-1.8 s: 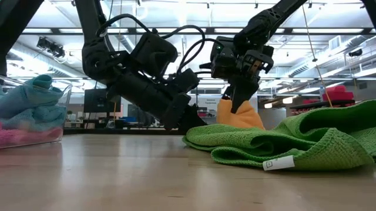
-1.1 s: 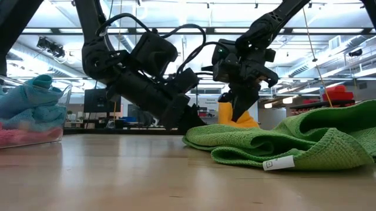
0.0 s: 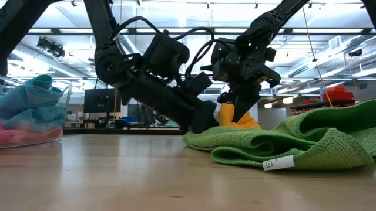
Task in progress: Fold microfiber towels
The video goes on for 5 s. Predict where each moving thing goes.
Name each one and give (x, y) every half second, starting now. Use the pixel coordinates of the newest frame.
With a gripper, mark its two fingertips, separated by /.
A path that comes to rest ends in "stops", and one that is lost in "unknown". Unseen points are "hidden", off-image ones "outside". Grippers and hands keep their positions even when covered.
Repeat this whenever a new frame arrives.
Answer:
orange microfiber towel: (236, 123) (235, 123) (234, 123) (233, 123) (233, 123) (233, 123) (232, 124) (231, 126) (229, 128) (224, 128) (222, 127)
robot's left gripper: (225, 134)/(229, 135) (220, 142)/(223, 144) (219, 143)/(222, 145) (219, 143)/(222, 145) (218, 144)/(222, 146) (218, 144)/(221, 146) (218, 145)/(221, 146) (218, 145)/(221, 146) (216, 145)/(219, 146) (197, 137)/(198, 139) (189, 125)/(190, 126)
robot's right gripper: (233, 122)/(233, 122) (230, 115)/(230, 116) (226, 113)/(225, 114) (223, 121)/(222, 121) (227, 115)/(221, 115) (238, 76)/(230, 83) (239, 109)/(230, 111) (223, 120)/(219, 120) (218, 132)/(215, 132) (222, 135)/(219, 135) (221, 133)/(218, 134)

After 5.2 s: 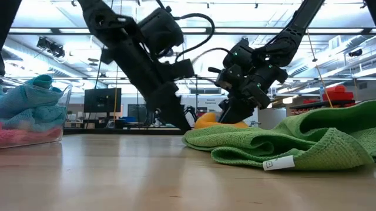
robot's left gripper: (190, 131)/(191, 132) (195, 140)/(196, 141) (194, 141)/(195, 141) (194, 141)/(195, 142) (192, 140)/(192, 140) (200, 137)/(200, 137) (201, 144)/(201, 145) (200, 145)/(200, 146) (199, 146)/(199, 146) (189, 138)/(189, 139) (195, 104)/(195, 104)
robot's right gripper: (218, 130)/(215, 130) (202, 118)/(200, 118) (201, 118)/(199, 117) (204, 96)/(201, 97) (199, 115)/(196, 116) (201, 113)/(198, 113) (204, 115)/(201, 116) (197, 137)/(194, 136) (199, 142)/(196, 142) (202, 103)/(201, 103) (230, 107)/(228, 109)

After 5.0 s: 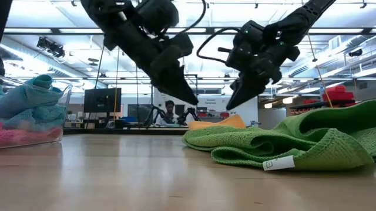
orange microfiber towel: (218, 128) (218, 128) (217, 128) (215, 128) (205, 122) (167, 98) (94, 66) (41, 57) (18, 81) (0, 101) (0, 103)
robot's left gripper: (195, 104)/(195, 104) (207, 111)/(212, 107) (211, 129)/(218, 124) (209, 140)/(212, 137) (206, 124)/(206, 123) (174, 97)/(174, 95) (114, 48)/(113, 46) (26, 36)/(25, 32) outside outside outside
robot's right gripper: (230, 107)/(228, 109) (238, 100)/(236, 101) (250, 89)/(248, 91) (250, 88)/(248, 89) (251, 89)/(249, 90) (252, 90)/(249, 91) (253, 91)/(251, 92) (255, 93)/(253, 94) (254, 92)/(252, 93) stops

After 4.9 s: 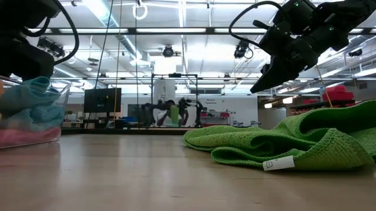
orange microfiber towel: (0, 103) hidden hidden hidden (15, 101) (13, 101) (13, 101) (14, 101) stops
clear plastic bin: (13, 111) (13, 111) (20, 110) (28, 109) (34, 108) stops
blue microfiber towel: (31, 107) (30, 107) (41, 108) (52, 109) (60, 110) (60, 110) (60, 110) (59, 111) (57, 111) (57, 113) (60, 114)
pink microfiber towel: (23, 136) (23, 136) (25, 133) (27, 131) (28, 129) stops
robot's left gripper: outside outside outside outside (23, 112)/(20, 108) (46, 80)/(45, 79) (4, 86)/(2, 86) outside outside (58, 101)/(53, 101) (62, 109)/(60, 110)

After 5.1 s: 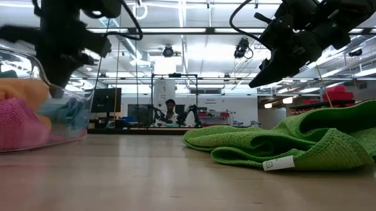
orange microfiber towel: (18, 103) (19, 103) (19, 103) (25, 103) (32, 103) stops
clear plastic bin: (34, 108) (34, 109) (34, 109) (42, 109) (51, 108) (57, 108) (55, 108) (54, 108) stops
blue microfiber towel: (60, 114) (60, 113) (60, 112) (72, 112) (84, 112) (94, 112) (92, 112) (90, 112) stops
pink microfiber towel: (29, 128) (30, 129) (30, 129) (35, 128) (41, 128) (45, 127) (44, 127) stops
robot's left gripper: (58, 100)/(56, 100) (1, 103)/outside outside (31, 117)/(29, 117) (57, 115)/(55, 115) (73, 125)/(72, 125) (68, 97)/(66, 97) (49, 107)/(49, 107) (45, 107)/(43, 108) (75, 92)/(73, 92) (94, 87)/(93, 86)

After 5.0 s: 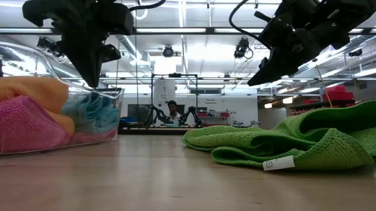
green microfiber towel: (291, 141) (291, 141) (291, 141) (291, 141) (291, 141) (273, 139) (230, 134) (208, 127) (219, 119) (225, 113) (227, 109)
robot's left gripper: (94, 87)/(93, 86) (94, 111)/(93, 111) (124, 74)/(122, 74) (183, 78)/(182, 79) (195, 124)/(184, 128) (195, 138)/(188, 141) (183, 117)/(183, 117) (210, 98)/(210, 98) (222, 85)/(222, 85) (229, 72)/(229, 72) (231, 66)/(231, 67)
robot's right gripper: (251, 83)/(248, 85) (251, 83)/(248, 85) (249, 80)/(246, 82) (250, 81)/(248, 84) (250, 83)/(249, 85) (251, 83)/(249, 86) (248, 85)/(247, 86) (249, 75)/(248, 75) (243, 72)/(243, 73) stops

